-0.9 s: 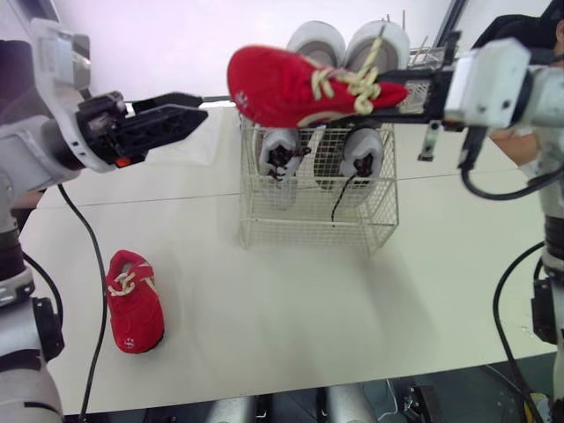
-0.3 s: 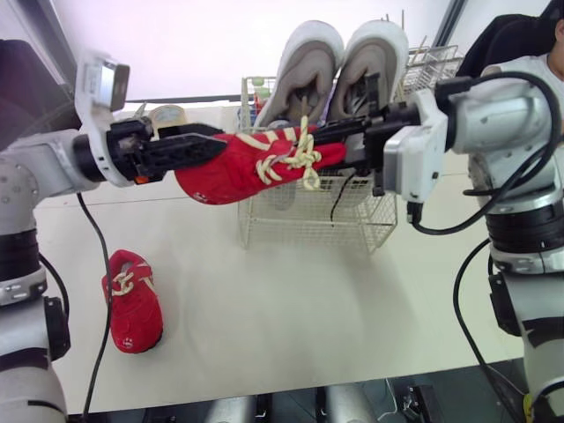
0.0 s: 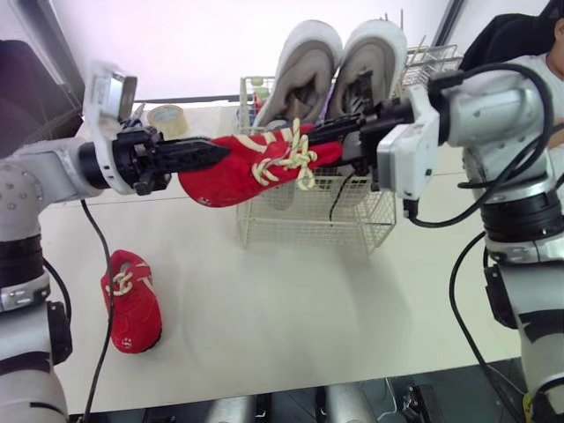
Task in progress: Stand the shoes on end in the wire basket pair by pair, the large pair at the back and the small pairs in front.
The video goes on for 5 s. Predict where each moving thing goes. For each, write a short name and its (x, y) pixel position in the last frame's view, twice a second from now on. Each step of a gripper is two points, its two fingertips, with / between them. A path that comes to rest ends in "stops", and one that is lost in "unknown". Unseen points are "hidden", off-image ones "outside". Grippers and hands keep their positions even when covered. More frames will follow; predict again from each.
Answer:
small red shoe: (257, 164) (256, 138) (277, 102) (287, 120) (295, 133) (323, 157) (351, 180) (368, 199) (351, 199) stops
left gripper: (230, 151)/(220, 143) (225, 132)/(217, 134) (238, 108)/(229, 114) (251, 124)/(241, 127) (254, 143)/(241, 141) (240, 159)/(223, 152) (225, 176)/(205, 164) (202, 195)/(178, 178) (156, 226)/(129, 214) (126, 265)/(100, 266) (122, 278)/(116, 272)
right gripper: (301, 137)/(308, 165) (389, 64)/(370, 121) (327, 110)/(333, 119) (296, 88)/(302, 104) (306, 111)/(302, 123) (341, 128)/(337, 152) (375, 145)/(373, 182) (402, 141)/(400, 193) (375, 101)/(378, 172) (314, 130)/(333, 209) (313, 130)/(329, 210)

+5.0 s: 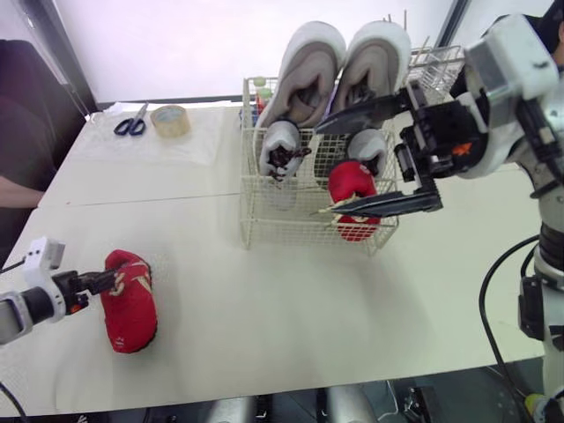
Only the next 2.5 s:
small red shoe: (129, 301) (152, 236) (226, 167) (275, 149) (285, 177) (286, 197)
left gripper: (122, 278)/(116, 272) (146, 217)/(141, 210) (220, 135)/(205, 128) (272, 122)/(257, 104) (286, 169)/(264, 133) (290, 203)/(250, 158)
right gripper: (313, 130)/(329, 210) (345, 152)/(359, 219) (356, 154)/(361, 218) (368, 157)/(364, 219) stops

